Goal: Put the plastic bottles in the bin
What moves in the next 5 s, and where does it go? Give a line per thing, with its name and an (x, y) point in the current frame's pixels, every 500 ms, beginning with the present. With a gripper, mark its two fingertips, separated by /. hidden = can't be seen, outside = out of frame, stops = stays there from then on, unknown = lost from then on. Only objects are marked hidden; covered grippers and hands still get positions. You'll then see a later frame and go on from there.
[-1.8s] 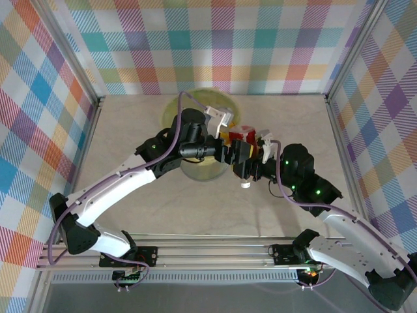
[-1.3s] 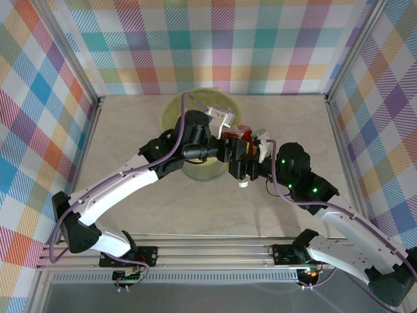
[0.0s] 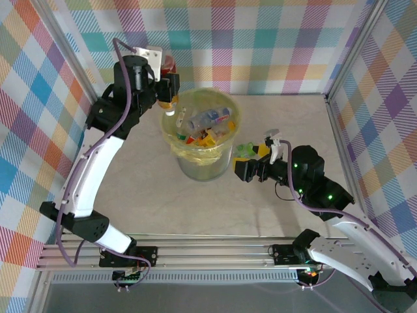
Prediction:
red and gold label bottle: (167, 83) (174, 100) (179, 113) (180, 120) (179, 122) stops
robot's left gripper: (157, 73)/(173, 76) (168, 95)/(182, 97) (172, 105)/(185, 107) (170, 109)/(192, 114) (165, 100)/(184, 101) (166, 105)/(176, 105) (165, 108)/(176, 107) (163, 108)/(174, 108) (163, 109)/(177, 108) stops
robot's right gripper: (234, 159)/(252, 148) (237, 158)/(256, 148) (236, 158)/(256, 149) (234, 158)/(254, 149) (234, 158)/(254, 149) (235, 153)/(257, 148) (259, 150)/(282, 159) (259, 151)/(278, 164) (250, 143)/(268, 156) (246, 141)/(263, 155) (244, 144)/(261, 157)

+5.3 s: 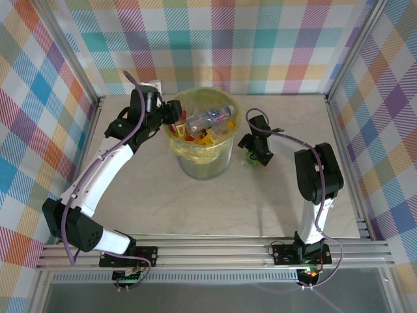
green label clear bottle: (253, 155) (257, 157) (263, 150) (248, 141) (235, 136) (231, 137) (228, 133) (219, 116) (196, 78) (195, 93) (200, 101)
robot's left gripper: (165, 108)/(178, 107) (160, 113)/(182, 110) (153, 117)/(178, 114) (159, 113)/(182, 110) (194, 115)/(211, 119) (218, 127)/(235, 135) (228, 131)/(237, 135) (216, 111)/(225, 115) (191, 65)/(202, 71) (195, 81)/(203, 88) (193, 90)/(204, 101)
robot's right gripper: (244, 147)/(260, 159) (251, 155)/(261, 162) (256, 146)/(267, 151) (244, 140)/(254, 139) (227, 146)/(234, 140) (222, 147)/(229, 140) (220, 145)/(229, 137) (220, 148)/(234, 133) (237, 143)/(256, 134) (248, 146)/(271, 141) (250, 146)/(274, 143)

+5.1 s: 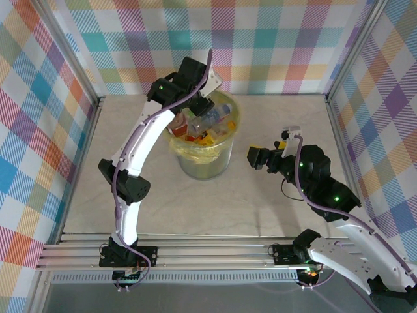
robot's left gripper: (194, 90)/(205, 103) (196, 89)/(210, 104) (183, 75)/(204, 87) (113, 102)/(147, 105) (98, 157)/(125, 147) (114, 158)/(138, 151) (125, 157)/(148, 153) (130, 158)/(151, 155) (132, 157)/(154, 155) stops
robot's right gripper: (251, 146)/(274, 143) (249, 146)/(272, 143) (258, 146)/(284, 146) (271, 154)/(298, 156) (270, 162)/(297, 162) (279, 161)/(304, 163) (282, 152)/(307, 154) (277, 152)/(301, 152) (272, 155)/(294, 152) (278, 147)/(300, 148) (277, 149)/(299, 150)

